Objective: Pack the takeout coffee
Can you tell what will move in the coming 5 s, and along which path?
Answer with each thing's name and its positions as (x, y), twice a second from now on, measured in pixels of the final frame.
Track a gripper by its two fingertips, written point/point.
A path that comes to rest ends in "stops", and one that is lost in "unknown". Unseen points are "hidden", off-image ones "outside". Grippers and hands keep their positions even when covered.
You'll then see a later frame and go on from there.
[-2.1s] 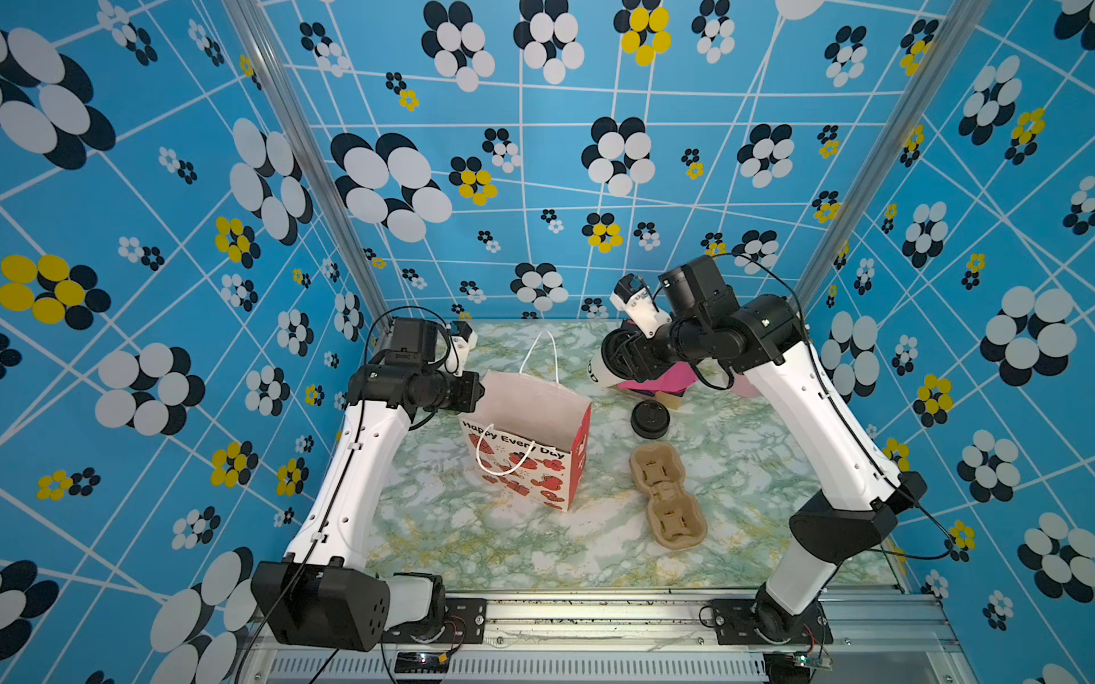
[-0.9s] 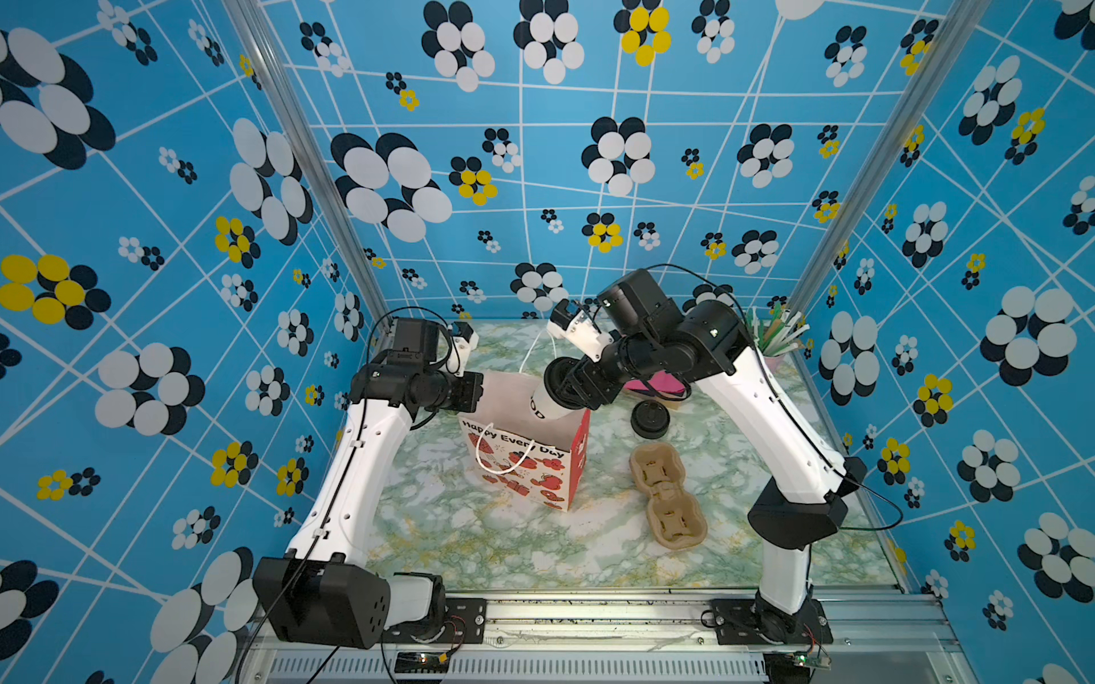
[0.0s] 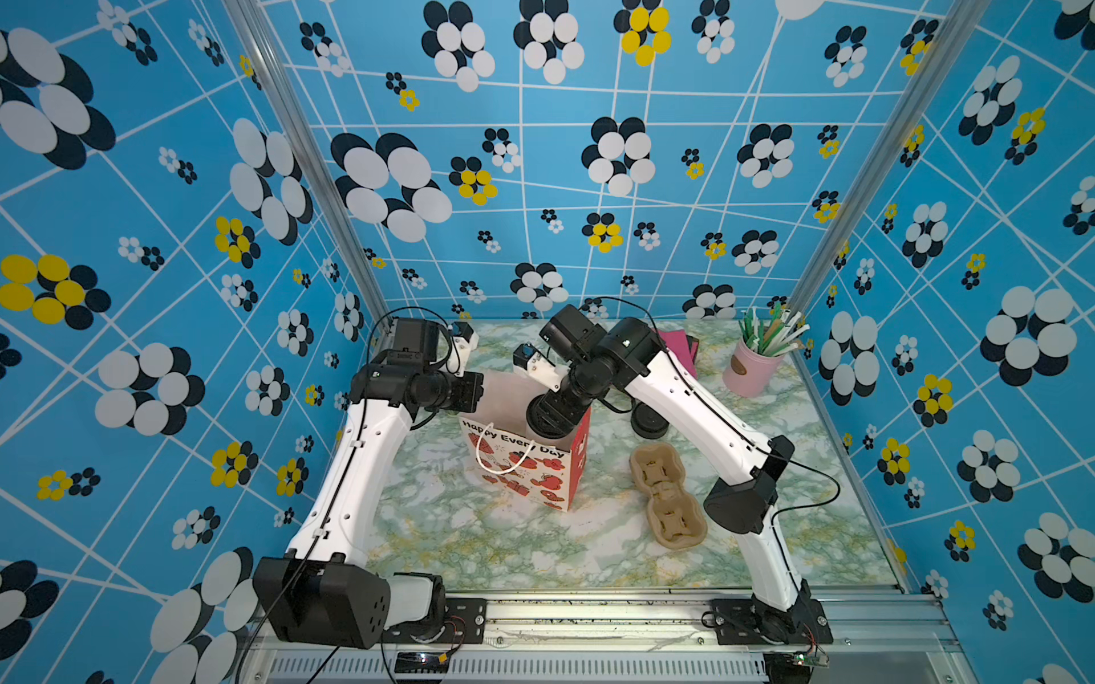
white coffee cup with black lid: (547, 422) (549, 434) (552, 441) stops
robot's right gripper: (542, 426)/(560, 402) (541, 439)/(557, 415) (544, 448)/(557, 422) (546, 454)/(558, 429) (546, 454)/(558, 429) (546, 455)/(558, 428) (544, 456)/(559, 426) (534, 449)/(554, 412) (521, 423)/(542, 383) (528, 388)/(552, 342) (569, 378)/(600, 336)

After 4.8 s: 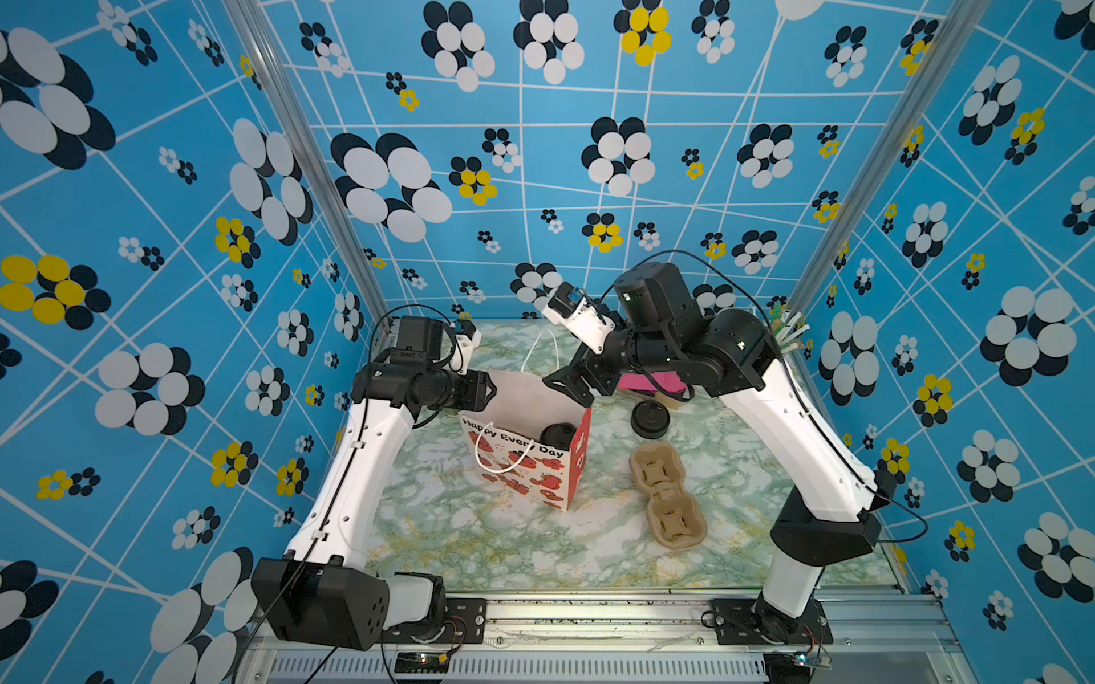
robot's left gripper: (474, 387)/(496, 390) (459, 365)/(497, 371) (455, 358)/(498, 364) (455, 364)/(498, 369) (459, 368)/(502, 373) stops
robot's right gripper: (546, 381)/(574, 335) (620, 370)/(658, 338) (637, 372)/(678, 352) (693, 345)/(734, 338) (738, 318)/(768, 318) (735, 310)/(751, 309) (730, 319)/(745, 317) (732, 320)/(741, 318) (744, 321)/(745, 321) (754, 308)/(755, 308) (772, 288)/(773, 288)

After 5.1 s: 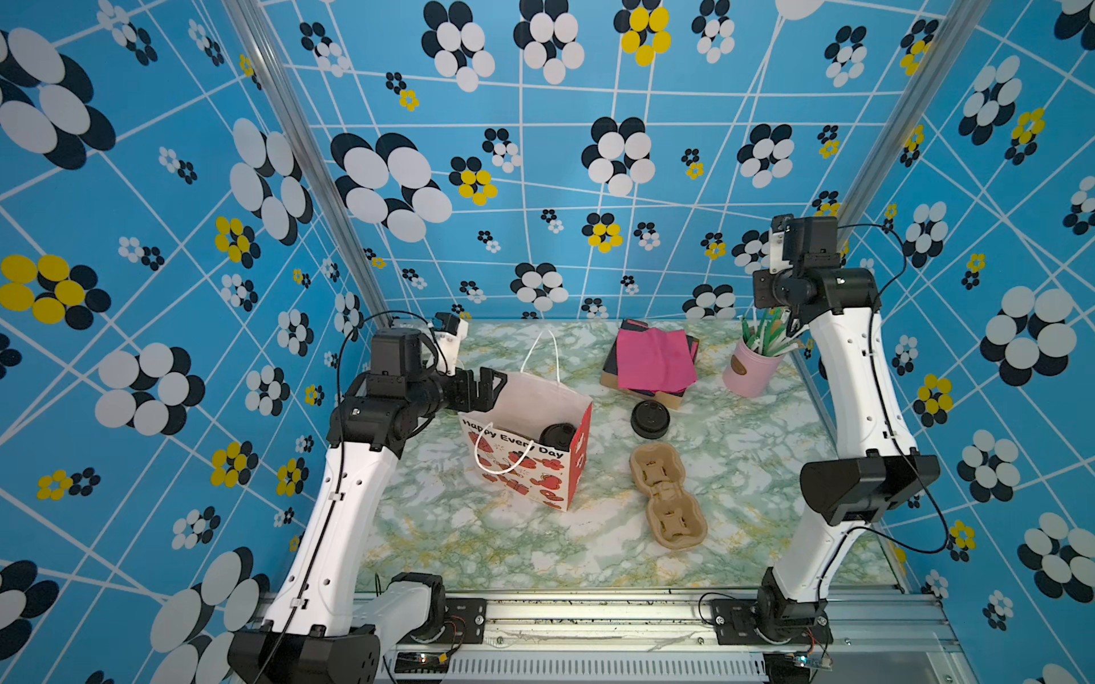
green wrapped straw: (758, 325) (751, 293) (681, 284) (615, 313) (578, 359) (547, 404) (542, 426) (538, 439) stops
robot's right gripper: (776, 284)/(777, 284) (796, 260)/(797, 260) (708, 257)/(710, 257) (645, 274)/(646, 273) (599, 322)/(600, 321) (564, 364)/(565, 363) (546, 396)/(546, 395) (538, 416)/(540, 413) (530, 417)/(540, 406) (527, 404)/(545, 380) (604, 362)/(634, 334)

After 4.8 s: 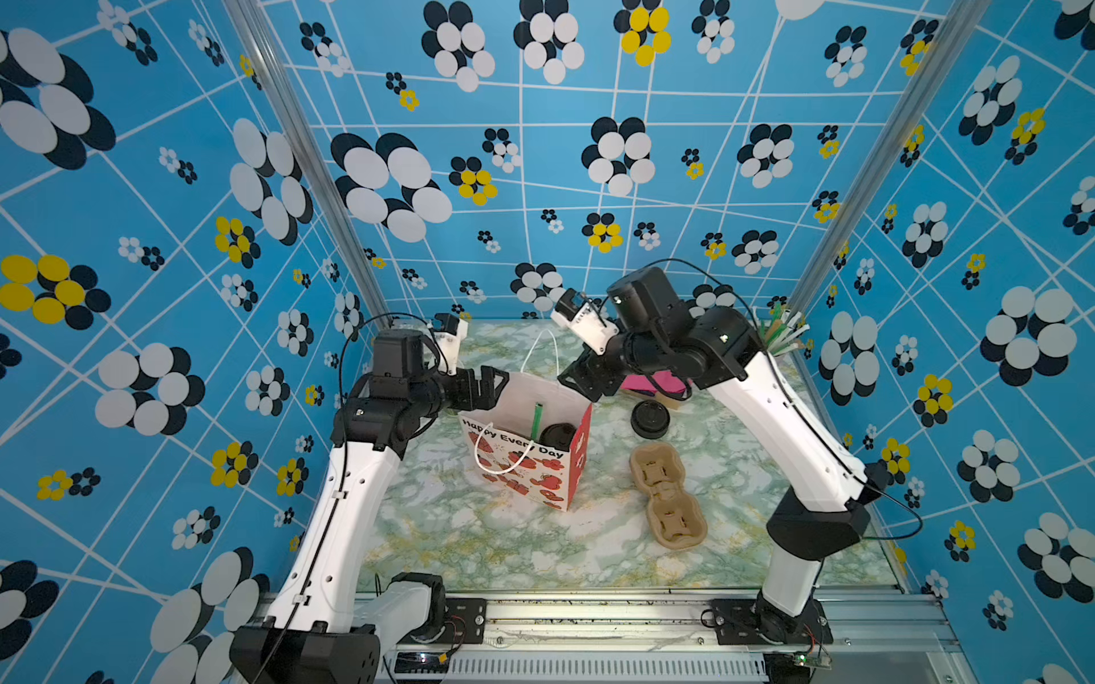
robot's right gripper: (561, 379)/(586, 348) (632, 362)/(665, 343) (618, 371)/(645, 357) (618, 376)/(639, 367) (622, 377)/(631, 373) (623, 374)/(626, 373) (621, 369)/(622, 369) (615, 360)/(616, 360) (644, 343)/(645, 343) (661, 354)/(662, 354) (671, 361)/(673, 361)

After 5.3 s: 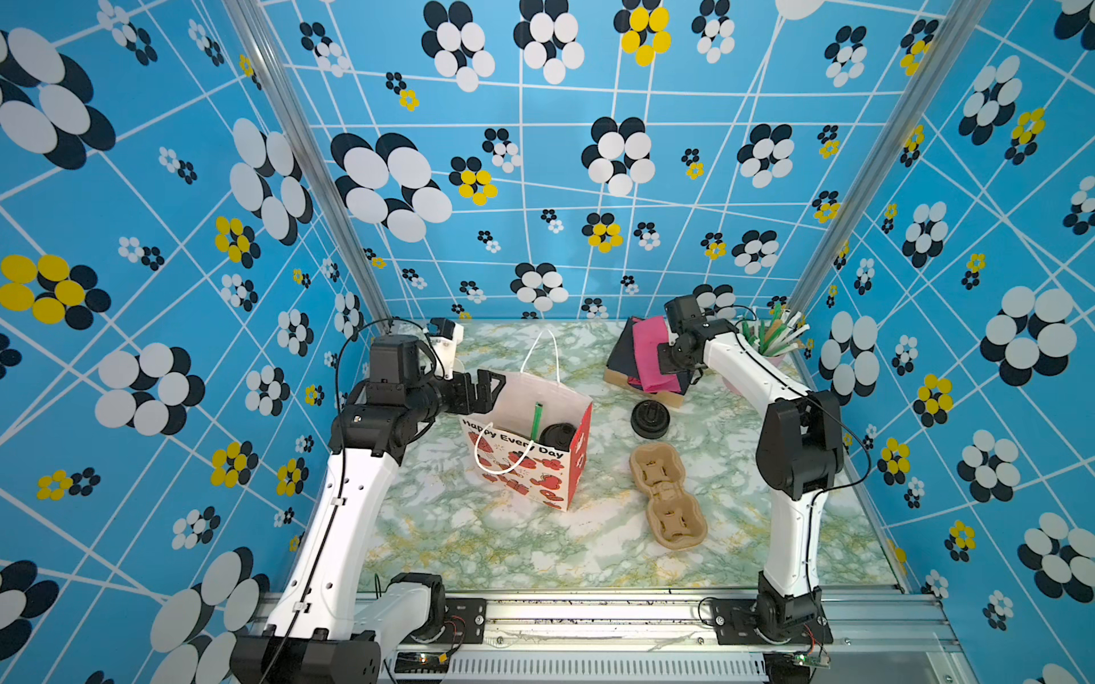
pink napkin: (655, 354) (655, 358) (655, 360) (655, 361) (655, 361) (654, 361) (654, 361) (654, 347) (645, 335) (635, 344) (623, 379)
robot's left gripper: (463, 375)/(505, 379) (463, 375)/(505, 379) (463, 375)/(505, 379) (463, 372)/(505, 376) (463, 375)/(504, 378) (462, 376)/(503, 379) (462, 376)/(503, 379) (462, 365)/(502, 368) (481, 336)/(517, 347) (543, 325)/(571, 365) (566, 325)/(583, 375)
robot's right gripper: (674, 363)/(675, 363) (670, 370)/(685, 367) (661, 357)/(692, 351) (634, 349)/(668, 337) (633, 355)/(662, 342) (637, 359)/(659, 345) (646, 356)/(649, 354) (653, 322)/(654, 322) (654, 291)/(656, 291) (636, 333)/(637, 332) (633, 368)/(633, 367)

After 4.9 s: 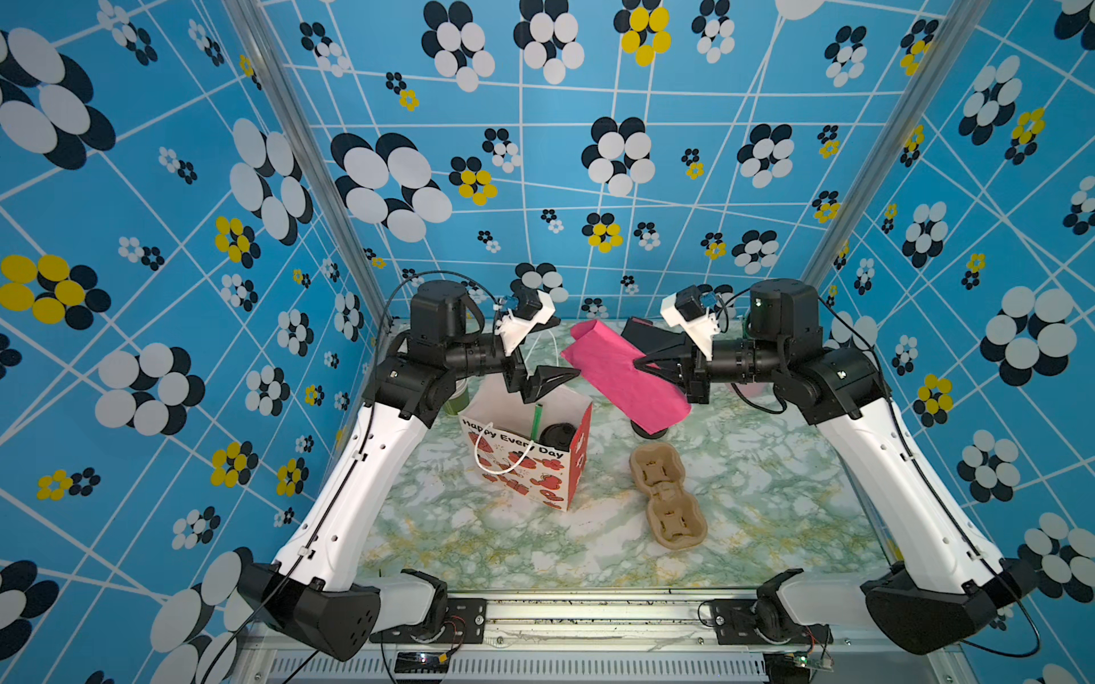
pink napkin: (624, 376) (619, 392) (623, 395) (596, 385) (553, 387) (512, 390) (512, 395) (513, 407) (515, 412) stops
robot's left gripper: (561, 322)/(581, 371) (581, 334)/(589, 389) (585, 363)/(586, 369) (569, 366)/(570, 367) (528, 365)/(528, 366) (500, 368)/(501, 369) (505, 373)/(505, 374) (512, 381)/(512, 382) (514, 390)/(514, 391) (516, 397)/(516, 398) (516, 399)/(517, 401)
robot's right gripper: (635, 364)/(635, 363) (629, 380)/(629, 378) (627, 382)/(628, 380) (625, 386)/(632, 367) (622, 389)/(635, 362) (621, 394)/(637, 364) (623, 398)/(640, 368) (623, 401)/(640, 371) stops

